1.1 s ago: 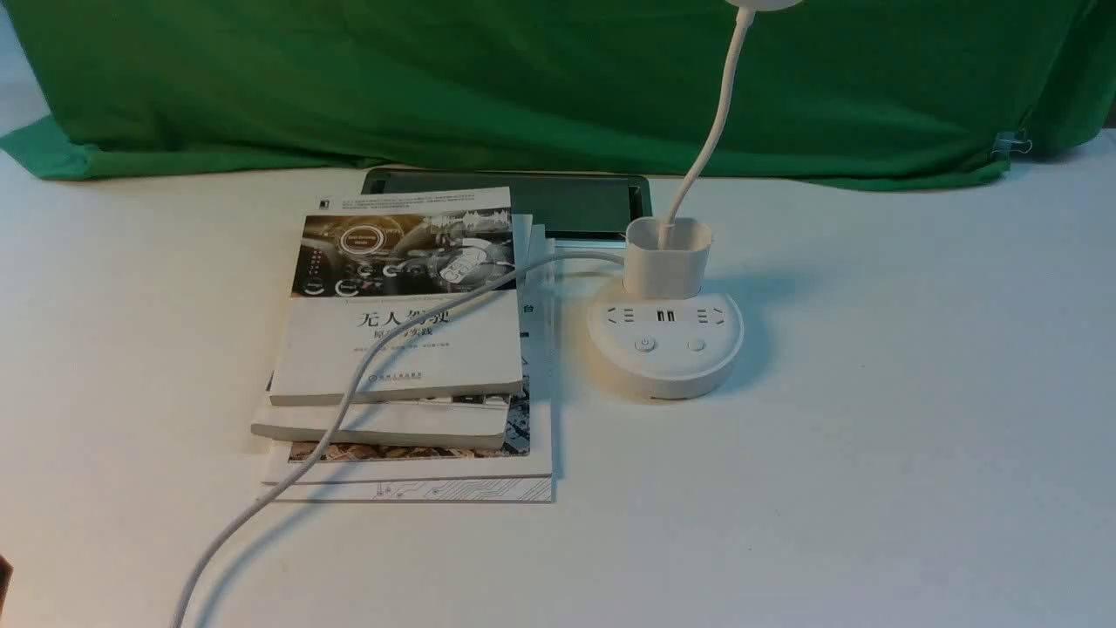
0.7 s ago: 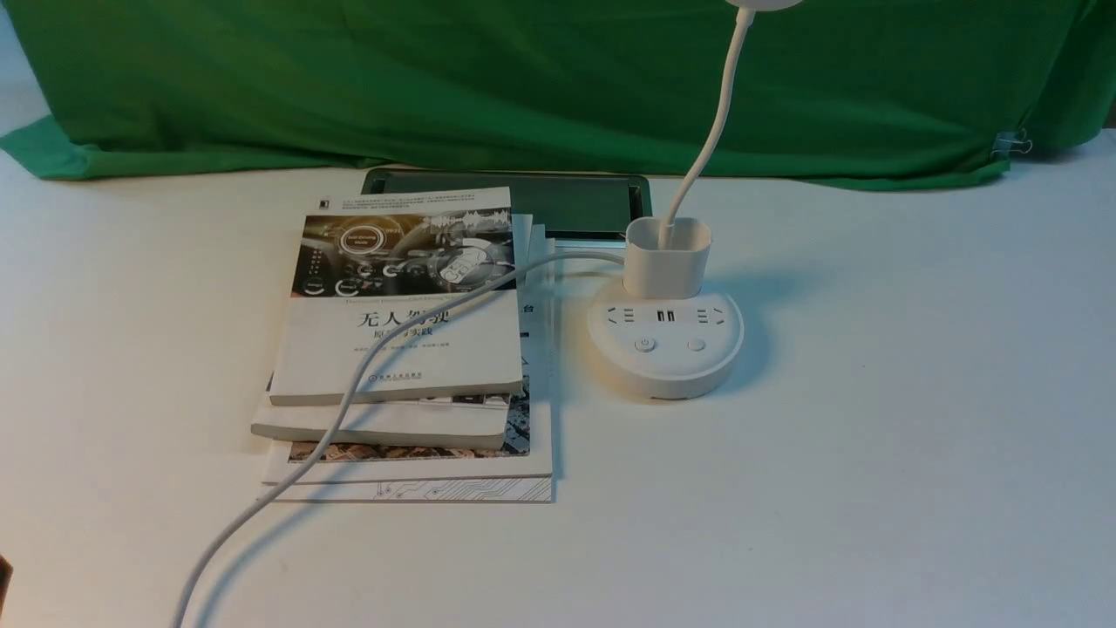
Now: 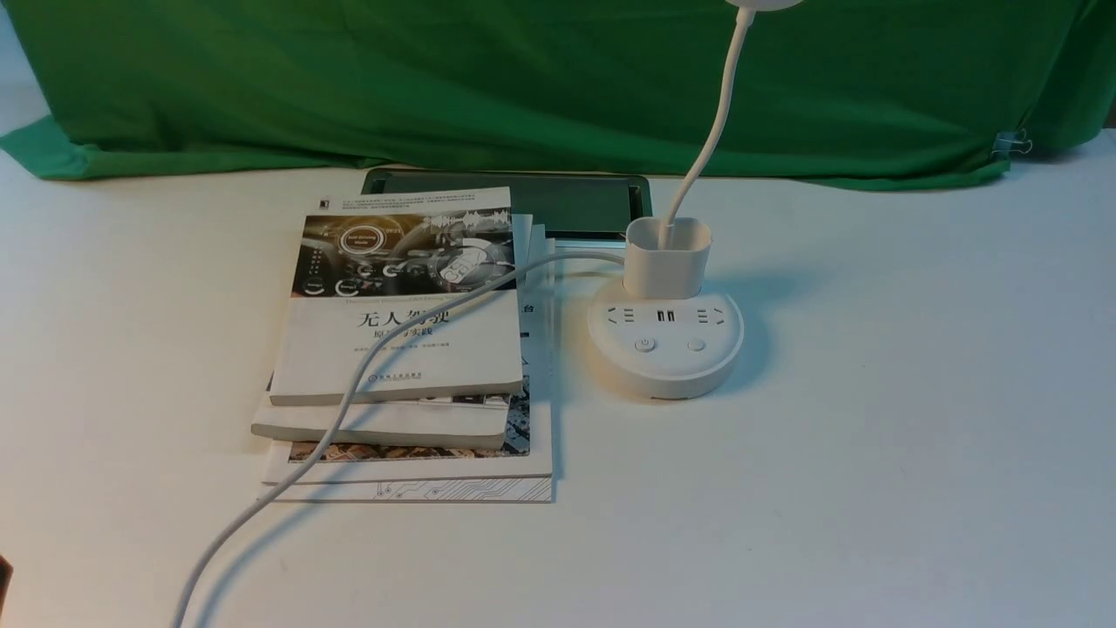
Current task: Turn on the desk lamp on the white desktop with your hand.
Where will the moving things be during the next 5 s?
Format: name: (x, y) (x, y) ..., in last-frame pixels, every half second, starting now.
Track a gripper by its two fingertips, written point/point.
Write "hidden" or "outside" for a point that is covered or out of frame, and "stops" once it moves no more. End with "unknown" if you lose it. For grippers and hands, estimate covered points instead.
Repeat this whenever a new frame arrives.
robot's right gripper: outside outside outside (1074, 351)/(1078, 347) (786, 323)/(788, 320) (704, 314)/(707, 312) (697, 331)/(699, 329) (696, 344)/(698, 342) (737, 262)/(740, 259) (997, 279)/(1005, 274) (1107, 391)/outside

